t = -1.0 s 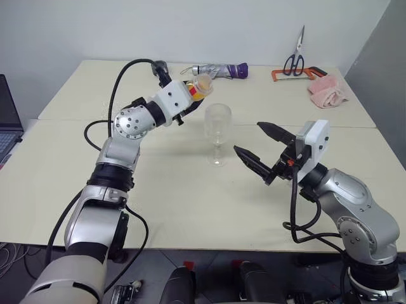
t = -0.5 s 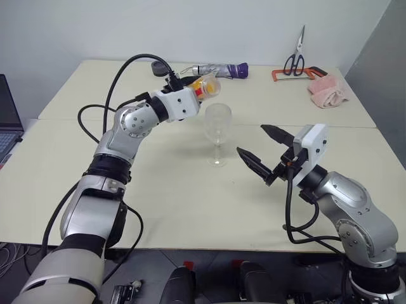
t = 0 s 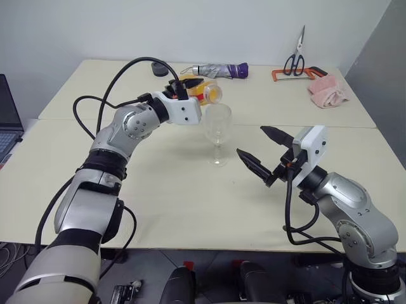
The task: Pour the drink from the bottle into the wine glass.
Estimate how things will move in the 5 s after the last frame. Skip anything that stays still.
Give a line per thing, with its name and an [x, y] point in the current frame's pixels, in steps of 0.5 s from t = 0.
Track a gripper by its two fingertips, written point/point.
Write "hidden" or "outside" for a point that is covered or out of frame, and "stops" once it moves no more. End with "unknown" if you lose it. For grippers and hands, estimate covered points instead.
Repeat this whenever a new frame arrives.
clear bottle of orange drink: [196, 87] [196, 83] [196, 81] [197, 80] [196, 79] [196, 78] [195, 76] [195, 73] [194, 73] [194, 76] [182, 91]
left gripper: [204, 79]/[199, 101] [205, 77]/[199, 100] [206, 75]/[200, 99] [207, 74]/[201, 98] [206, 72]/[200, 96] [205, 70]/[199, 95] [204, 68]/[199, 93] [204, 65]/[199, 91] [204, 65]/[198, 91] [202, 65]/[199, 91] [181, 79]/[188, 97]
right gripper: [237, 149]/[260, 127] [237, 150]/[260, 127] [238, 152]/[262, 130] [239, 155]/[263, 132] [242, 154]/[265, 131] [245, 153]/[268, 130] [244, 154]/[268, 130] [240, 158]/[263, 134] [239, 160]/[261, 136] [239, 160]/[261, 136] [234, 165]/[255, 140]

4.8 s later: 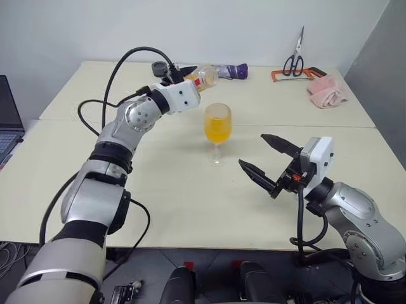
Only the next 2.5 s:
clear bottle of orange drink: [193, 80] [165, 107] [148, 124] [143, 129] stops
left gripper: [198, 66]/[199, 91] [155, 98]/[172, 106] [131, 118]/[155, 118] [122, 126]/[154, 126] [115, 139]/[153, 138] [110, 153]/[148, 151]
right gripper: [239, 160]/[261, 135] [228, 174]/[245, 147] [217, 178]/[232, 150] [211, 173]/[226, 145] [231, 169]/[250, 148] [259, 167]/[284, 155]

